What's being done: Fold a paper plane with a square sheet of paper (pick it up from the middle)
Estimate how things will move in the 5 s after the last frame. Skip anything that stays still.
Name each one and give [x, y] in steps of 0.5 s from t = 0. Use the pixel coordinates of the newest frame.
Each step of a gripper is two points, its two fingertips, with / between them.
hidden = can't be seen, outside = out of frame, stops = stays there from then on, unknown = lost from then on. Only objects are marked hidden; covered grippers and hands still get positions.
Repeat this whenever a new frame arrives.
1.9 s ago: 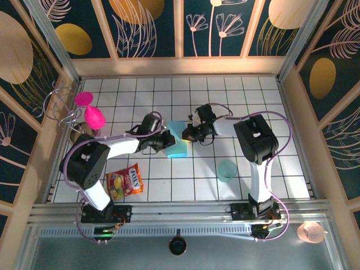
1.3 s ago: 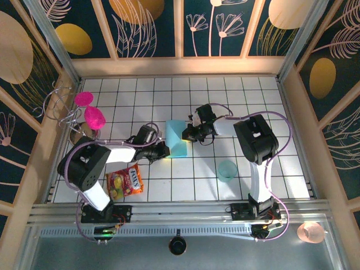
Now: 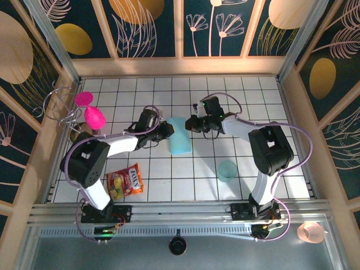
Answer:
robot's left gripper: [172, 131]/[173, 130] [173, 123]/[174, 123] [172, 124]/[173, 123] [167, 115]/[168, 114] [163, 118]/[166, 116] [172, 126]/[176, 124] [171, 130]/[175, 128] [171, 130]/[175, 128] [171, 130]/[175, 128] [171, 129]/[175, 127] [174, 120]/[176, 119]
robot's right gripper: [185, 127]/[185, 127] [181, 136]/[181, 137] [182, 139]/[182, 139] [181, 138]/[181, 138] [180, 127]/[183, 128] [191, 133]/[197, 137] [188, 136]/[193, 139] [186, 142]/[190, 145] [185, 144]/[188, 146] [188, 146]/[188, 146] [191, 146]/[191, 146]

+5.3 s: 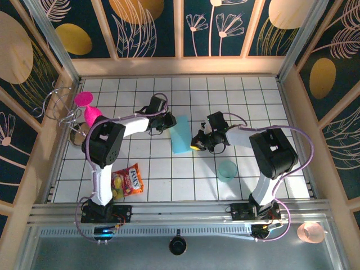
robot's left gripper: [172, 124]/[174, 123] [172, 126]/[173, 125] [172, 126]/[173, 125] [172, 126]/[173, 125] [172, 126]/[174, 125] [172, 126]/[173, 125] [172, 126]/[174, 125] [169, 119]/[171, 118] [158, 119]/[161, 117] [168, 128]/[169, 128] [174, 133]/[174, 133]
robot's right gripper: [191, 146]/[191, 146] [180, 138]/[180, 138] [177, 139]/[177, 139] [176, 137]/[176, 138] [176, 137]/[176, 137] [176, 138]/[176, 138] [176, 139]/[177, 139] [174, 138]/[177, 139] [173, 137]/[177, 139] [175, 138]/[177, 139] [176, 139]/[177, 139]

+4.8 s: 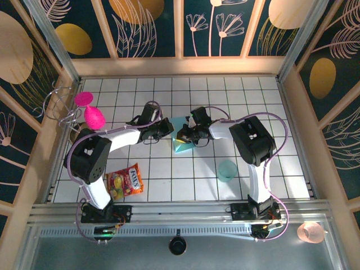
robot's left gripper: [172, 130]/[172, 130] [174, 136]/[174, 136] [172, 138]/[172, 138] [172, 137]/[172, 137] [172, 137]/[172, 137] [174, 132]/[174, 132] [181, 139]/[181, 139] [179, 145]/[179, 145] [178, 147]/[178, 147] [176, 150]/[176, 150] [173, 150]/[173, 150]
robot's right gripper: [176, 139]/[177, 139] [177, 139]/[177, 139] [176, 139]/[176, 139] [183, 129]/[183, 129] [182, 134]/[182, 134] stops

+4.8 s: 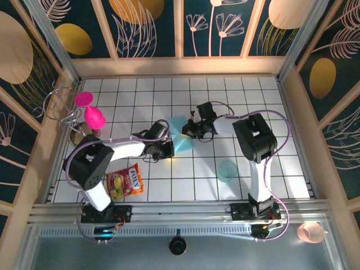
robot's left gripper: [172, 155]/[172, 155] [177, 145]/[177, 145] [175, 148]/[175, 148] stops
robot's right gripper: [182, 134]/[182, 134] [182, 134]/[182, 134] [182, 133]/[182, 133] [179, 134]/[179, 134] [179, 140]/[179, 140] [179, 140]/[179, 140] [185, 130]/[185, 130] [183, 128]/[183, 128] [178, 141]/[178, 141] [178, 144]/[178, 144] [194, 128]/[194, 128]

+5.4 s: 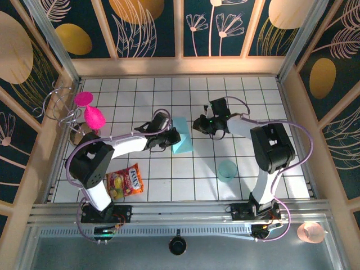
light blue paper: [180, 134] [180, 134] [180, 134] [180, 134] [180, 134] [180, 134] [180, 134] [179, 134] [178, 133] [180, 123] [182, 110]
robot's left gripper: [177, 139]/[178, 139] [174, 136]/[176, 135] [172, 139]/[173, 138] [172, 139]/[173, 138] [172, 139]/[174, 138] [172, 139]/[173, 138] [172, 139]/[173, 138] [172, 139]/[173, 138] [168, 137]/[172, 135] [167, 130]/[173, 123] [175, 123]/[179, 116]
robot's right gripper: [193, 128]/[195, 128] [185, 134]/[189, 137] [184, 137]/[188, 140] [184, 136]/[187, 139] [182, 135]/[184, 137] [183, 137]/[185, 139] [182, 137]/[185, 139] [181, 137]/[183, 139] [181, 137]/[181, 137] [187, 115]/[187, 115] [185, 110]/[185, 110]

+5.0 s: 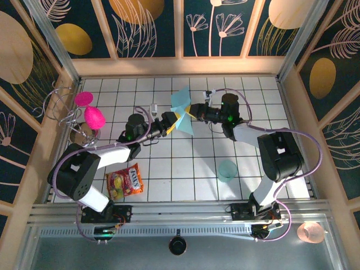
light blue paper: [182, 110] [182, 110] [181, 110] [176, 112] [170, 116] [168, 120] [171, 123] [171, 123] [171, 123] [174, 125] [177, 127]
robot's left gripper: [175, 123]/[179, 116] [177, 119]/[180, 116] [177, 119]/[178, 118] [169, 117]/[170, 117] [159, 110]/[160, 110] [172, 125]/[177, 126] [165, 123]/[177, 121] [141, 137]/[157, 130] [142, 137]/[157, 129] [153, 136]/[167, 128] [161, 137]/[170, 131]
robot's right gripper: [185, 110]/[185, 110] [184, 110]/[184, 110] [187, 111]/[188, 113] [207, 108]/[211, 111] [223, 104]/[228, 108] [231, 108]/[236, 112] [206, 113]/[212, 116] [168, 127]/[173, 128] [170, 131]/[175, 132] [183, 129]/[188, 130] [183, 128]/[188, 130]

